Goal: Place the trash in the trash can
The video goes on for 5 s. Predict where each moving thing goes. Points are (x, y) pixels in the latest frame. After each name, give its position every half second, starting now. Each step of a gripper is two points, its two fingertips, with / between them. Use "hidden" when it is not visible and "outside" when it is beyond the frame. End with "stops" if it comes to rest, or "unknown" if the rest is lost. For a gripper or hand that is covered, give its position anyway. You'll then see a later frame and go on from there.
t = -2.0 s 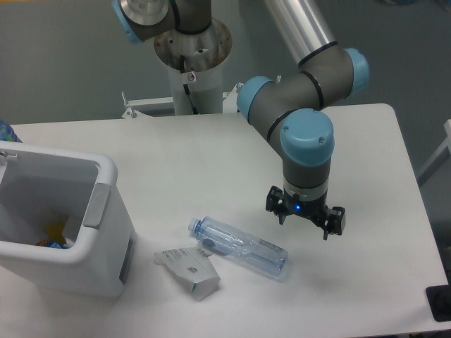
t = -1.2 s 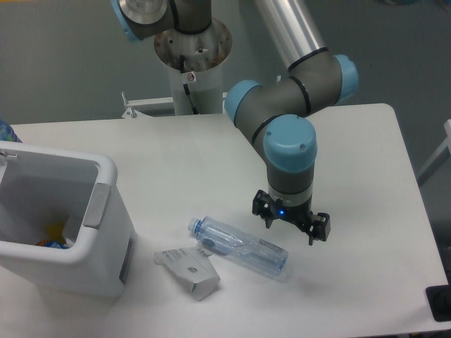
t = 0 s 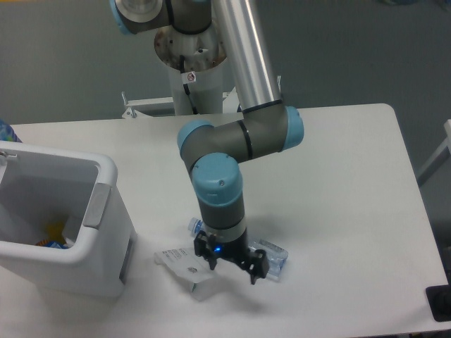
white paper wrapper: (190, 272) (189, 272) (187, 272) (180, 270) (188, 282) (184, 287) (173, 284) (134, 260) (73, 218) (57, 210) (66, 220)
gripper: (257, 279)/(219, 266) (218, 288)/(190, 262) (208, 284)/(183, 257) (193, 265)/(193, 265) (191, 266)/(191, 266) (188, 278)/(188, 278) (183, 277)/(183, 277) (146, 243)/(146, 243) (74, 199)/(74, 199) (69, 195)/(36, 167) (86, 217)/(40, 179)

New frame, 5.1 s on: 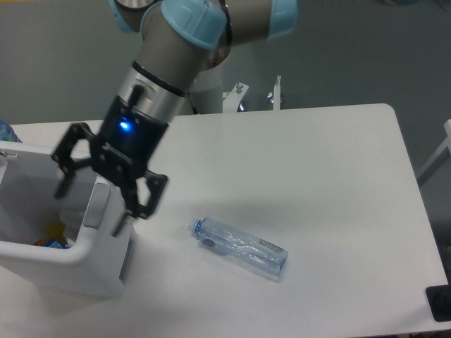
gripper: (106, 230)/(56, 194) (192, 251)/(133, 234) (299, 228)/(251, 234) (302, 216)/(268, 236) (292, 223)/(263, 249) (291, 235)/(266, 264) (289, 240)/(267, 272) (285, 241)/(264, 272) (284, 247)/(268, 271) (286, 250)/(273, 272) (291, 257)/(280, 277)

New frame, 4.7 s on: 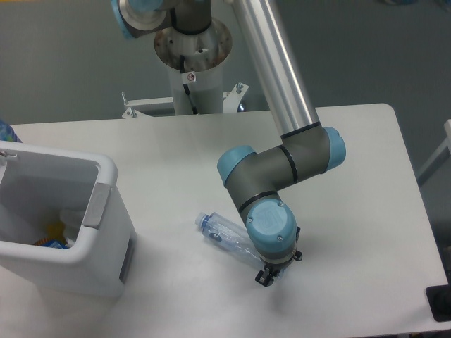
clear plastic bottle: (244, 245) (252, 251) (264, 261) (245, 263) (211, 258) (157, 247) (85, 248) (55, 238) (45, 219) (42, 207) (44, 203)
gripper: (286, 252)/(275, 271) (294, 258)/(282, 278) (312, 268)/(298, 289) (293, 276)/(273, 295) (258, 274)/(230, 286) (199, 261)/(160, 263) (105, 269)/(60, 265) (77, 259)/(32, 254) (80, 258)/(30, 253) (88, 256)/(24, 250) (155, 260)/(85, 258)

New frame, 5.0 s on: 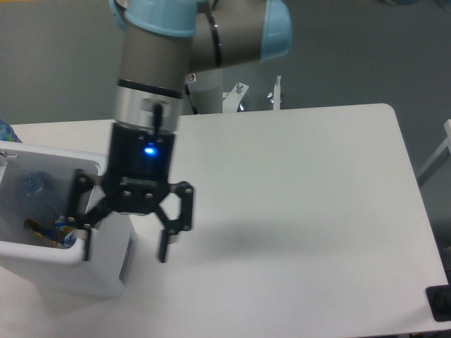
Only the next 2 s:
gripper: (155, 260)/(85, 258) (293, 247)/(236, 251) (344, 232)/(297, 237) (339, 218)/(294, 218) (337, 208)/(294, 198)

